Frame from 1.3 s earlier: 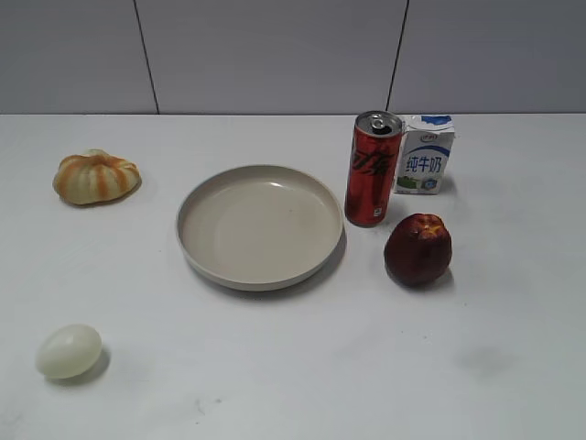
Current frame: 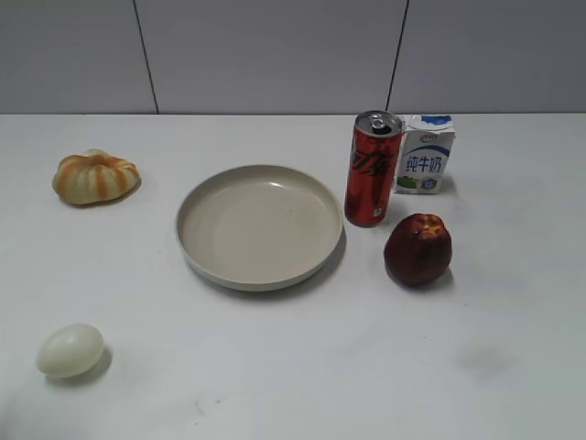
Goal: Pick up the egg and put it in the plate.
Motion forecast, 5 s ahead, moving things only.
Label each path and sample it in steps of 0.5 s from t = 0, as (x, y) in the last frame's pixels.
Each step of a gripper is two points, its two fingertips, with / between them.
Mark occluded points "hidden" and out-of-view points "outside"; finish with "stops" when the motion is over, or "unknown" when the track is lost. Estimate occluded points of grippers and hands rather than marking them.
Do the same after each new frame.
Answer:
white egg: (70, 351) hidden hidden hidden (185, 185) (259, 203) (277, 223) (274, 222) (273, 230) (269, 227) (268, 232)
robot's left gripper: outside (29, 293)/(53, 338) (69, 333)/(87, 372) (80, 322)/(95, 353) (197, 138)/(222, 155) (267, 224)/(290, 243) (270, 177)/(302, 204) (114, 64)/(161, 79) outside/(10, 22) outside outside

